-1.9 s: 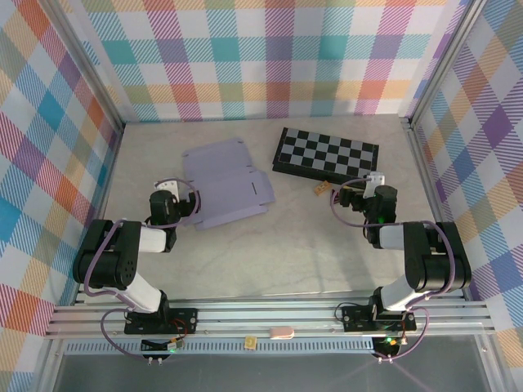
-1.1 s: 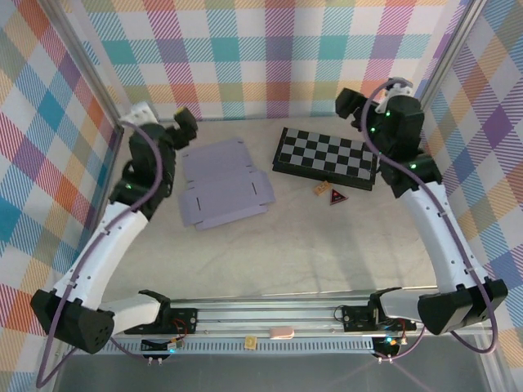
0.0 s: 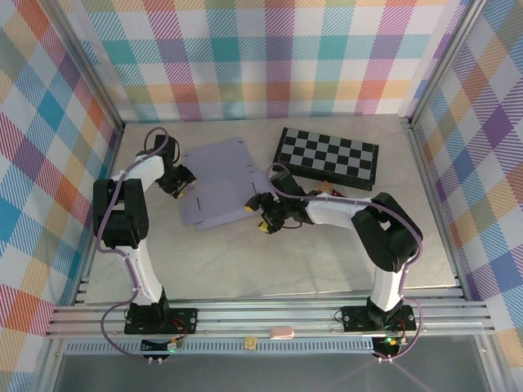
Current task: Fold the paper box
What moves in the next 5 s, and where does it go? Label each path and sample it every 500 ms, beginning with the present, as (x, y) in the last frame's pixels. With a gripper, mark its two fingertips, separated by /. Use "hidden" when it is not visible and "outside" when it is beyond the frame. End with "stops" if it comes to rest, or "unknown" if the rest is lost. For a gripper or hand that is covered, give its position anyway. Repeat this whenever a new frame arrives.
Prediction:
purple paper box: (224, 185) (230, 188) (237, 193) (237, 194) (237, 193) (236, 192) (230, 184) (227, 171) (236, 150) (244, 148) (245, 149)
robot's left gripper: (182, 192)/(191, 184) (191, 199)/(199, 191) (197, 202)/(206, 191) (195, 205)/(204, 196) (197, 203)/(206, 195) (199, 205)/(207, 197) (199, 206)/(207, 198) (182, 181)/(198, 169) (193, 147)/(214, 150) (198, 141)/(220, 150) (219, 140)/(219, 140)
robot's right gripper: (247, 210)/(258, 224) (248, 211)/(258, 226) (262, 214)/(271, 228) (267, 209)/(275, 221) (272, 210)/(279, 222) (270, 205)/(276, 215) (264, 188)/(266, 192) (252, 176)/(252, 176) (264, 124)/(264, 124) (276, 122)/(276, 122) (277, 119)/(277, 119)

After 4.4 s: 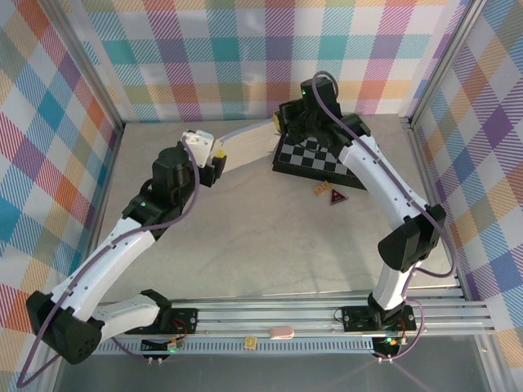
purple paper box: (244, 147) (244, 150) (253, 142) (265, 171) (266, 190) (267, 201) (267, 202) (267, 204) (269, 207) (274, 210) (275, 207)
robot's left gripper: (195, 143)/(218, 152) (212, 138)/(221, 142) (215, 133)/(215, 133) (229, 155)/(230, 155) (235, 183)/(236, 183) (235, 186)/(235, 186) (235, 185)/(236, 186) (235, 187)/(236, 187) (234, 186)/(235, 186) (225, 171)/(239, 170) (236, 160)/(244, 150)
robot's right gripper: (276, 119)/(276, 119) (277, 119)/(277, 119) (286, 86)/(292, 110) (311, 100)/(317, 126) (275, 137)/(282, 158) (263, 146)/(268, 163) (267, 152)/(269, 162) (267, 158)/(268, 162) (270, 163)/(270, 163) (279, 165)/(279, 165) (278, 162)/(278, 162)

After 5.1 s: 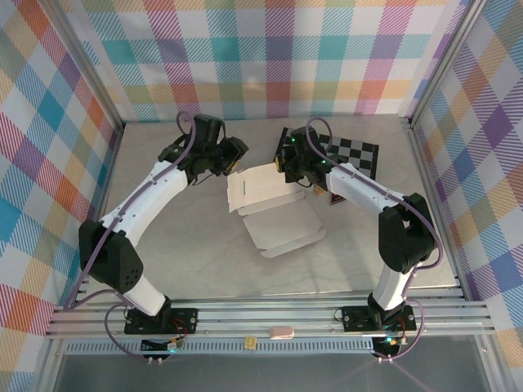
purple paper box: (275, 207) (275, 204) (275, 203) (273, 203) (271, 197) (270, 193) (272, 193) (275, 192) (279, 190) (279, 203) (278, 209)
robot's left gripper: (237, 162)/(245, 152) (242, 169)/(250, 159) (247, 170)/(255, 160) (244, 166)/(252, 157) (209, 192)/(210, 189) (228, 195)/(229, 190) (238, 192)/(237, 187) (243, 193)/(243, 187) (246, 194)/(249, 188) (231, 207)/(238, 199) (214, 204)/(219, 200)
robot's right gripper: (278, 162)/(278, 162) (278, 161)/(278, 161) (277, 159)/(277, 159) (278, 159)/(278, 159) (286, 154)/(286, 154) (291, 152)/(291, 152) (291, 153)/(291, 153) (293, 151)/(293, 151) (294, 147)/(294, 147) (288, 159)/(288, 159) (277, 166)/(277, 166)

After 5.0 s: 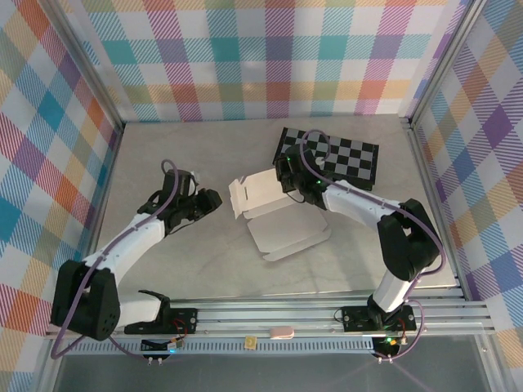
robot's left gripper: (214, 204)/(219, 200) (223, 204)/(230, 202) (225, 208)/(234, 207) (230, 211)/(240, 211) (229, 209)/(240, 209) (229, 214)/(240, 214) (231, 220)/(242, 221) (238, 227)/(247, 229) (239, 221)/(248, 223) (239, 215)/(250, 217) (242, 211)/(250, 212)
robot's right gripper: (277, 166)/(277, 166) (266, 165)/(266, 165) (261, 169)/(261, 169) (259, 172)/(259, 172) (259, 172)/(259, 172) (262, 180)/(262, 180) (266, 184)/(266, 184) stops

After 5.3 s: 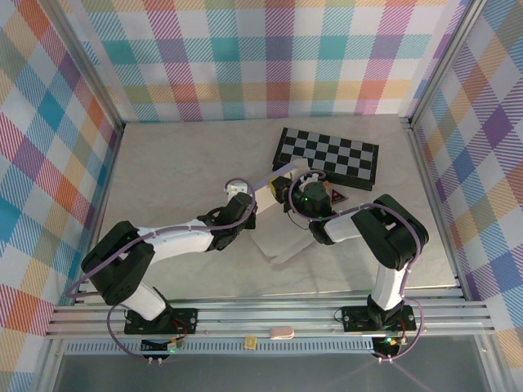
purple paper box: (284, 212) (283, 213) (282, 213) (279, 213) (277, 213) (274, 214) (269, 213) stops
robot's left gripper: (244, 209)/(248, 209) (244, 206)/(246, 206) (245, 206)/(247, 206) (243, 204)/(244, 204) (241, 205)/(241, 205) (236, 204)/(236, 204) (230, 199)/(231, 199) stops
robot's right gripper: (270, 181)/(270, 181) (271, 180)/(271, 180) (271, 181)/(271, 181) (272, 181)/(272, 181) (271, 182)/(271, 182) (283, 163)/(286, 176) (295, 146)/(304, 160) (287, 165)/(299, 175) (284, 172)/(293, 179) (285, 172)/(291, 179) (294, 196)/(304, 204)

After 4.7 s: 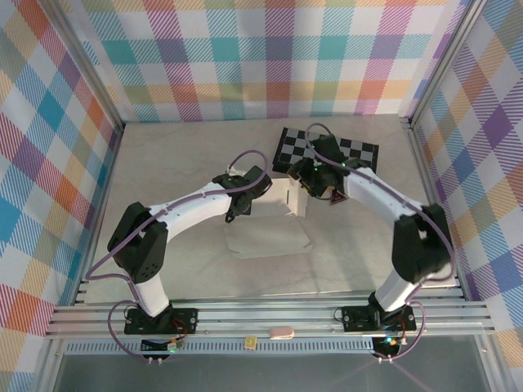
purple paper box: (266, 215) (266, 215) (266, 215) (266, 215) (265, 213) (265, 211) (264, 184) (265, 167) stops
robot's left gripper: (228, 202)/(229, 202) (228, 201)/(229, 202) (228, 201)/(229, 202) (228, 201)/(229, 202) (228, 201)/(229, 201) (228, 201)/(228, 201) (223, 172)/(223, 172) (234, 166)/(235, 166) stops
robot's right gripper: (291, 175)/(301, 185) (290, 208)/(300, 214) (290, 214)/(299, 219) (290, 213)/(295, 216) (283, 211)/(287, 213) (279, 212)/(284, 214) (310, 137)/(319, 142) (316, 148)/(320, 152) (310, 150)/(314, 153) (299, 152)/(304, 155) (291, 152)/(297, 153)

